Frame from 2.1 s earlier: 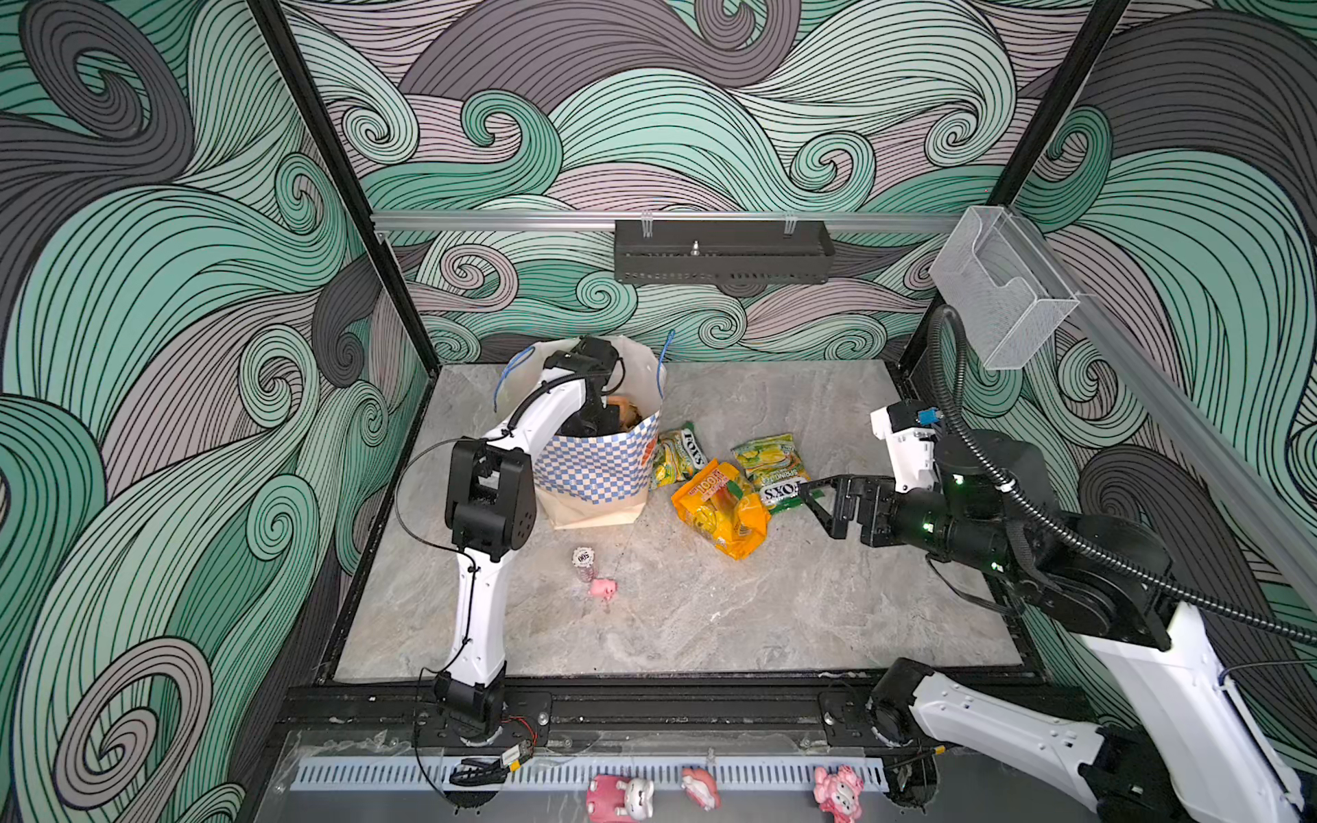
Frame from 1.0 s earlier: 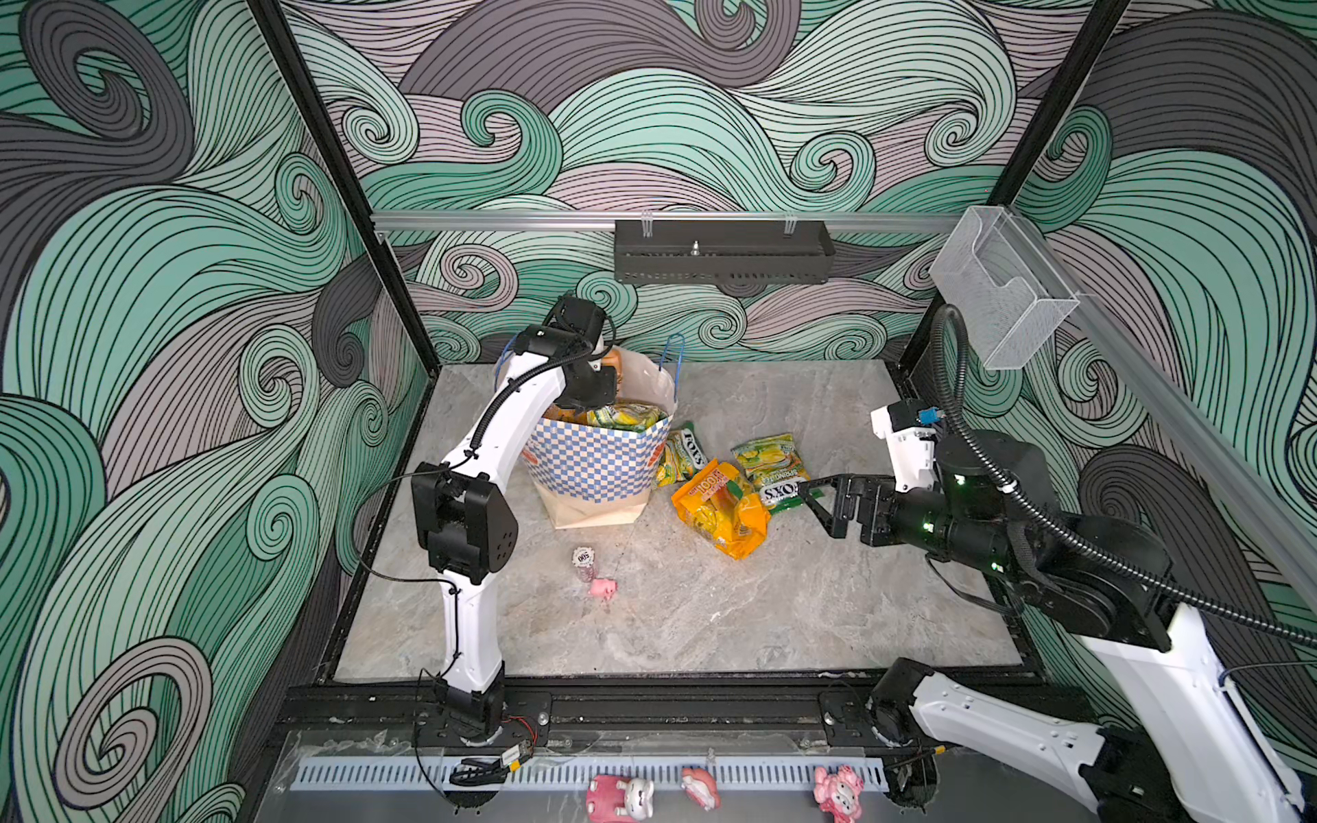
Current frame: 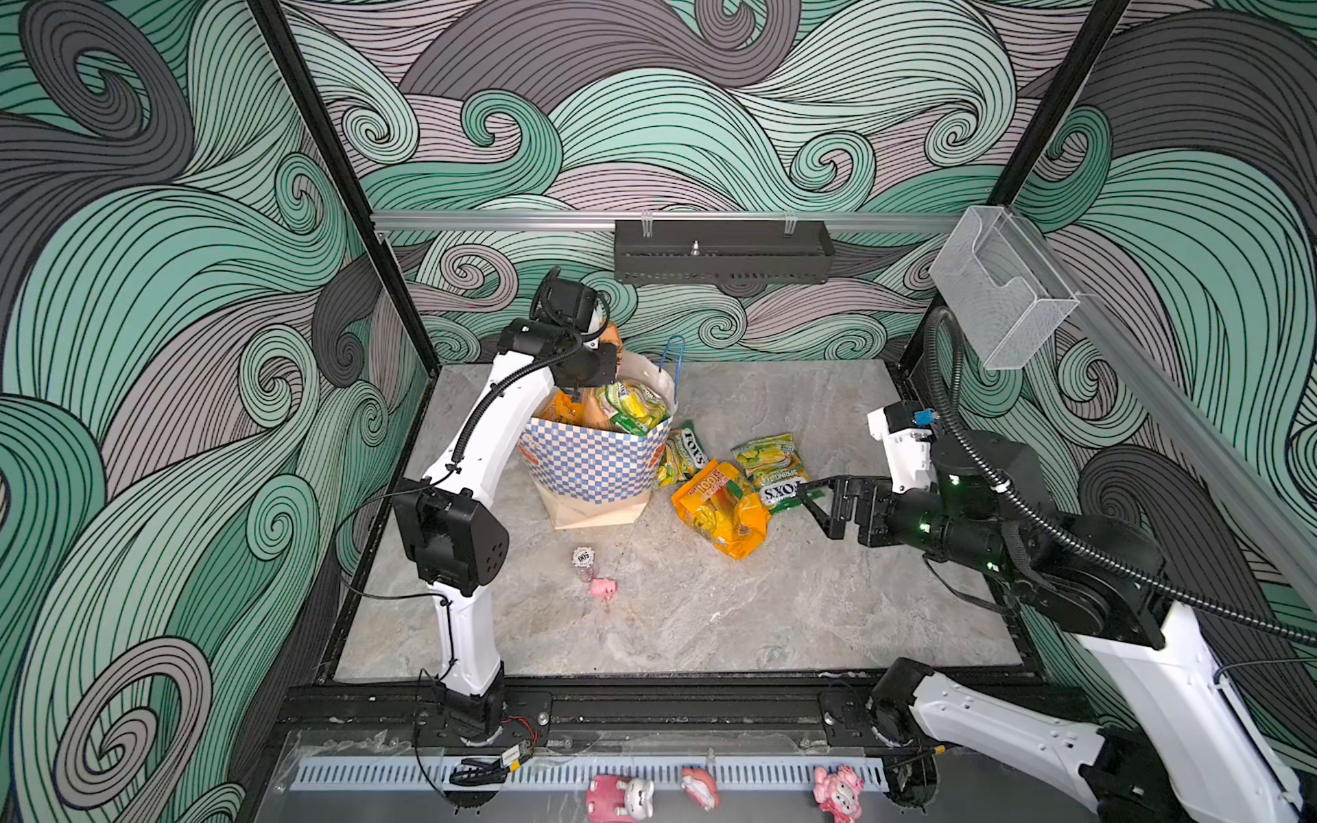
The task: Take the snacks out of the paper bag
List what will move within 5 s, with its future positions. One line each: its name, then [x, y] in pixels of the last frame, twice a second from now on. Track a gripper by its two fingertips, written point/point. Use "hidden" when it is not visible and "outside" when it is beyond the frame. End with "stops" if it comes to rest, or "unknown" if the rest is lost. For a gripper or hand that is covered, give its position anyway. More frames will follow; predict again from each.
tan-orange snack pouch: [611, 393] [610, 376] [606, 346] [627, 303] [707, 338] [728, 464] [711, 537] [685, 553] stops
robot's left gripper: [604, 374]/[606, 374] [596, 355]/[597, 355] [589, 324]/[591, 324] [604, 276]/[606, 275] [715, 313]/[717, 314] [781, 454]/[782, 456] [701, 526]/[702, 527] [693, 542]/[694, 543] [676, 525]/[692, 541] [671, 481]/[698, 497] [658, 375]/[691, 386]
robot's right gripper: [798, 489]/[850, 486] [797, 488]/[849, 486] [796, 488]/[848, 486] [796, 482]/[848, 480] [830, 484]/[884, 484] [861, 510]/[919, 511] [854, 516]/[912, 516] [850, 518]/[908, 518] [837, 523]/[893, 522] [810, 529]/[864, 527] [800, 528]/[852, 524]

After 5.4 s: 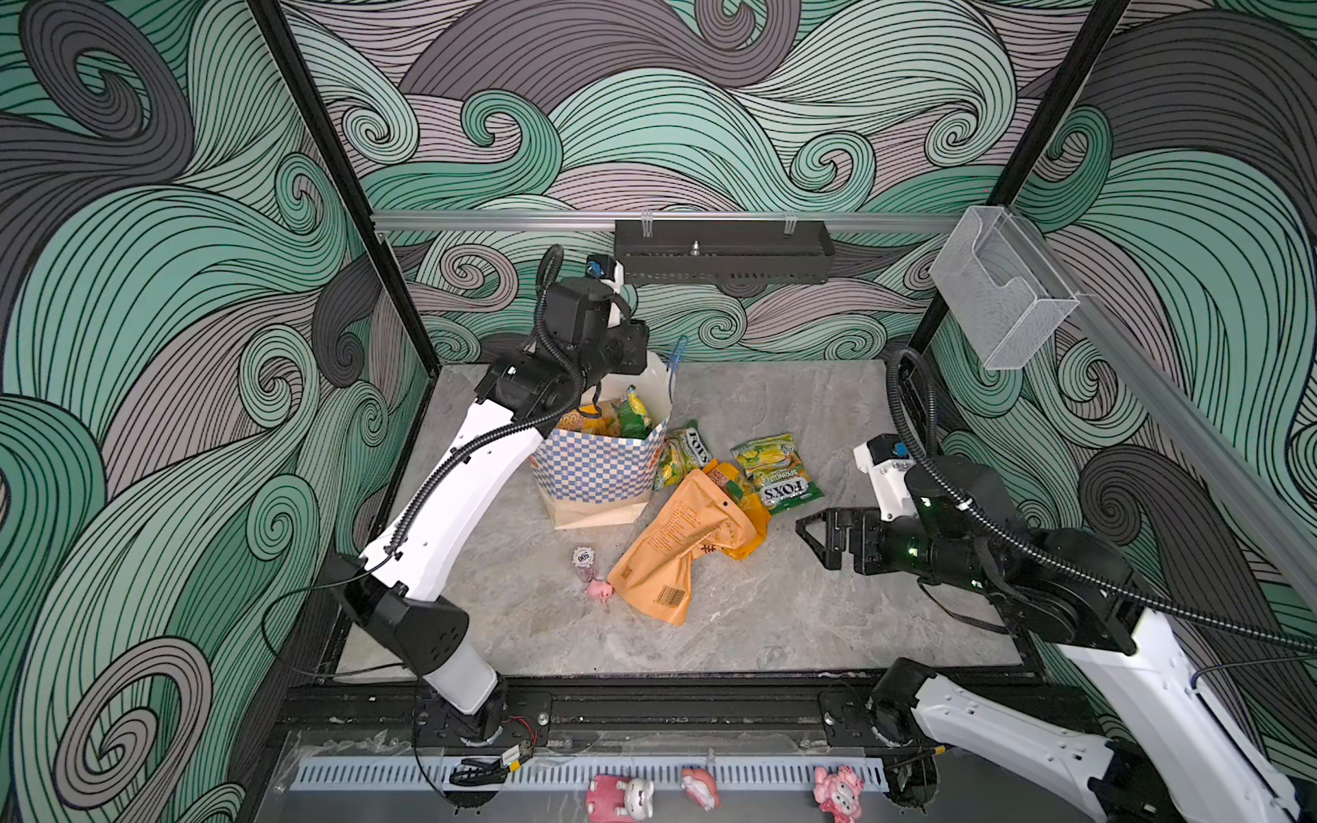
green-yellow Fox's candy packet: [632, 420] [632, 420] [632, 421] [632, 423] [632, 423] [631, 419] [628, 404] [628, 374] [621, 319] [642, 274] [699, 270]
robot's left gripper: [615, 331]/[647, 332] [600, 375]/[628, 373] [607, 392]/[639, 388] [614, 401]/[644, 398] [628, 407]/[630, 407] [630, 403]/[631, 403] [629, 373]/[630, 373] [626, 349]/[628, 349] [615, 292]/[616, 291] [633, 251]/[634, 251] [692, 243]/[694, 243]
robot's right gripper: [796, 525]/[849, 521] [796, 524]/[849, 520] [798, 524]/[850, 519] [802, 524]/[854, 520] [803, 524]/[855, 520] [803, 524]/[855, 520] [802, 524]/[855, 520] [801, 521]/[853, 516] [803, 507]/[854, 504] [822, 472]/[872, 472] [847, 465]/[899, 470]

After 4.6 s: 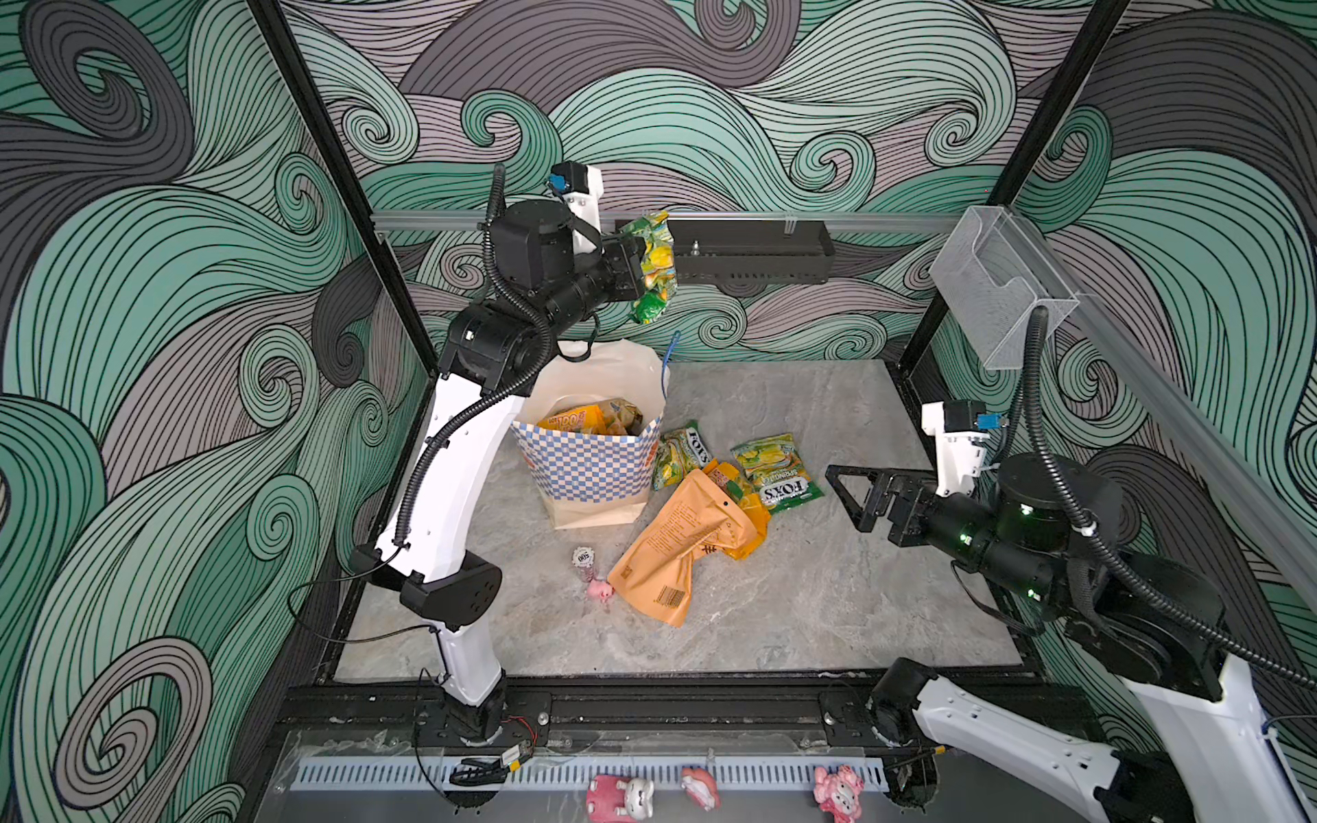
green-yellow Fox's candy packet: [648, 265] [712, 272] [754, 344] [796, 416] [804, 463] [803, 504] [799, 520] stops
robot's left gripper: [643, 245]/[645, 244] [704, 248]/[706, 248] [770, 297]/[772, 298] [807, 395]/[809, 395] [825, 471]/[827, 471] [819, 500]/[821, 501] [799, 489]/[801, 489] [788, 476]/[803, 481] [822, 393]/[846, 402] [744, 348]/[784, 369] [552, 382]/[617, 390]
robot's right gripper: [828, 469]/[878, 470] [854, 466]/[906, 472] [871, 469]/[924, 476] [890, 488]/[943, 495] [902, 512]/[957, 521] [901, 517]/[957, 527] [899, 517]/[955, 526] [892, 515]/[949, 524] [887, 512]/[945, 521] [847, 490]/[905, 493] [722, 421]/[777, 407]

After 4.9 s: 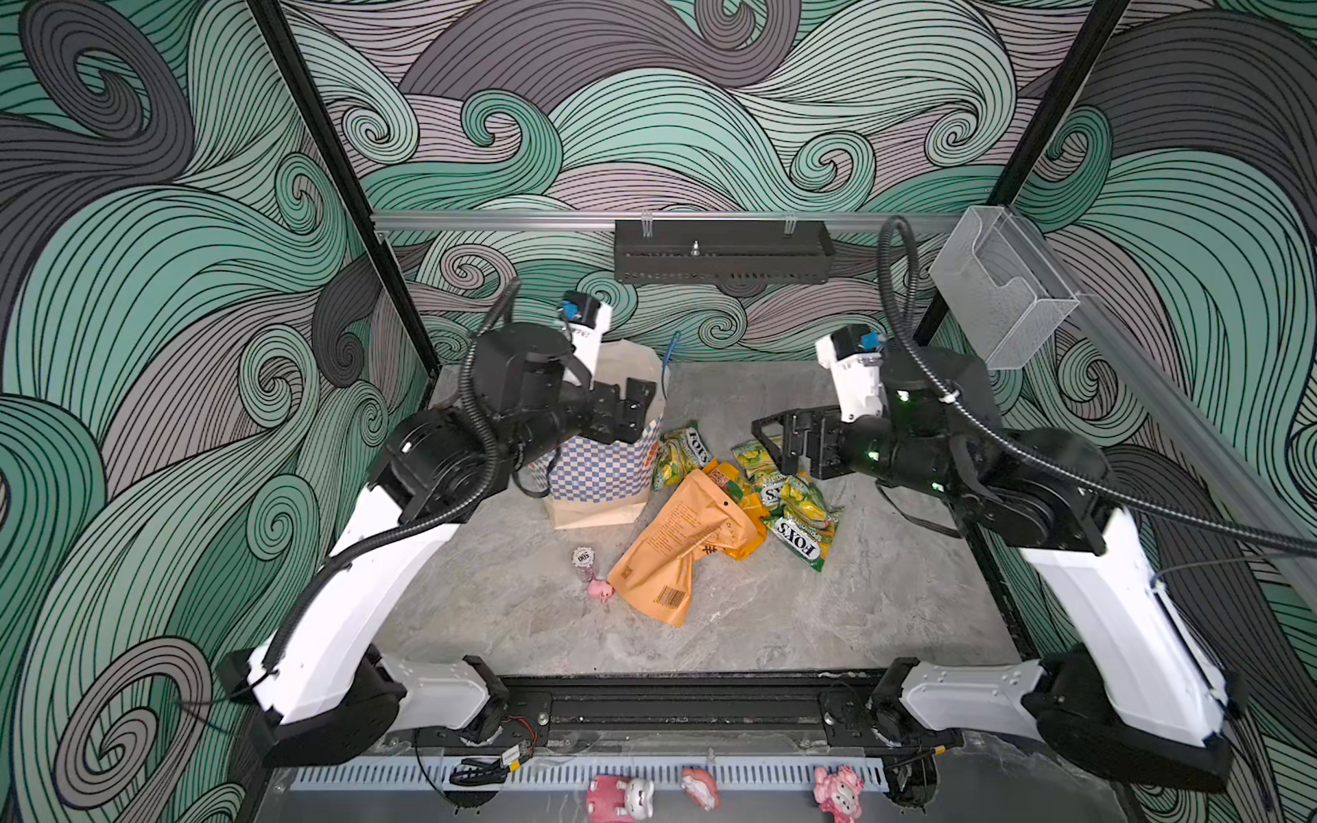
robot's left gripper: [592, 373]/[654, 388] [505, 429]/[569, 425] [492, 445]/[554, 440] [506, 446]/[566, 450] [508, 438]/[567, 444] [508, 439]/[567, 446] [510, 440]/[569, 447] [515, 445]/[577, 456] stops
robot's right gripper: [753, 425]/[808, 415] [629, 417]/[684, 391] [573, 415]/[622, 394] [571, 401]/[607, 391] [566, 423]/[601, 415] [571, 451]/[610, 443] [576, 465]/[613, 456] [582, 469]/[602, 465] [586, 464]/[588, 464] [587, 454]/[590, 454] [587, 436]/[589, 436]

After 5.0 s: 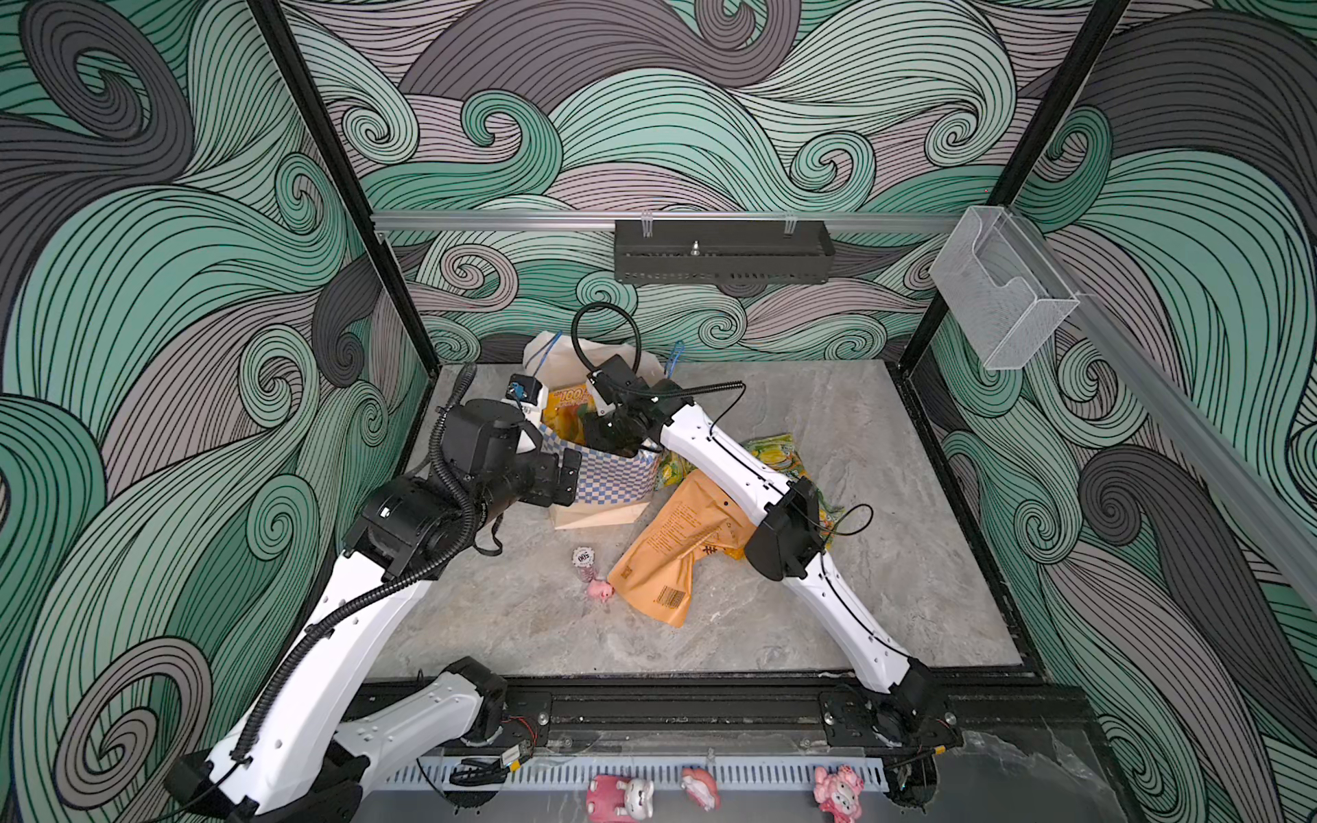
yellow-orange gummy packet: [576, 420] [572, 405] [574, 381] [594, 339] [658, 309] [756, 356] [850, 435] [852, 504] [859, 545] [863, 559] [873, 556]
robot's left gripper: [518, 445]/[580, 457] [517, 444]/[579, 457] [519, 436]/[582, 447] [533, 416]/[594, 434] [564, 401]/[619, 436] [605, 412]/[645, 463] [618, 425]/[653, 484] [616, 437]/[651, 493] [618, 442]/[653, 497] [616, 442]/[652, 497] [615, 436]/[654, 486]
robot's right gripper: [587, 436]/[589, 436] [585, 417]/[587, 417] [590, 390]/[592, 390] [606, 357]/[609, 357] [667, 326]/[670, 326] [776, 367]/[778, 368] [875, 451]/[877, 453] [861, 515]/[862, 517] [867, 563]/[872, 568] [853, 561]/[880, 588] [869, 490]/[913, 526]

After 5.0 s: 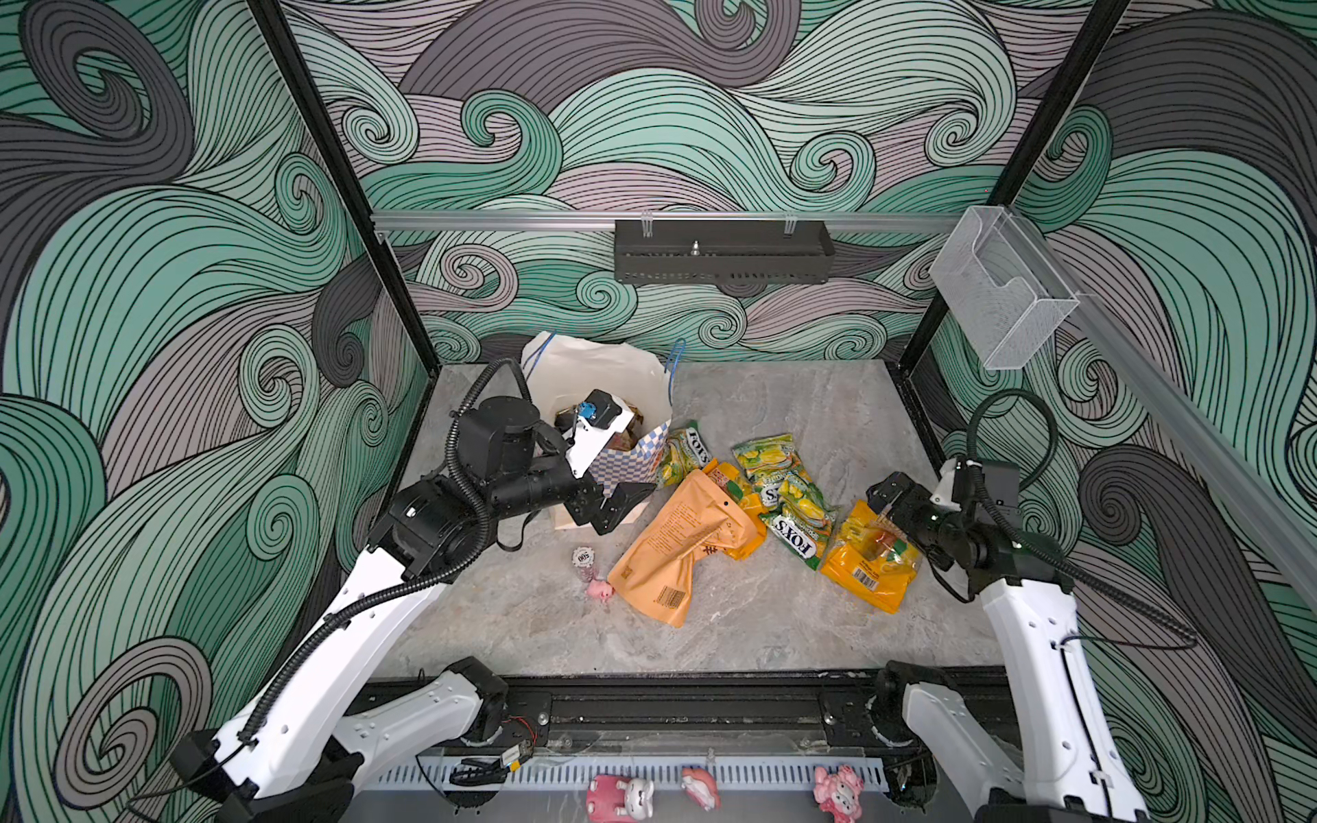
robot's left gripper: [615, 436]/[654, 486] [597, 378]/[651, 398] [595, 349]/[645, 357] [596, 391]/[638, 403] [578, 407]/[617, 416] [570, 432]/[607, 438] [564, 453]/[607, 460] [573, 468]/[608, 468] [593, 460]/[596, 460] [593, 456]/[597, 456] [593, 436]/[597, 435]
robot's right gripper: [869, 490]/[913, 526] [843, 433]/[888, 454] [814, 440]/[861, 442] [843, 463]/[891, 458] [824, 486]/[867, 461] [764, 493]/[804, 457] [775, 501]/[817, 464] [773, 501]/[816, 468] [761, 492]/[804, 463] stops

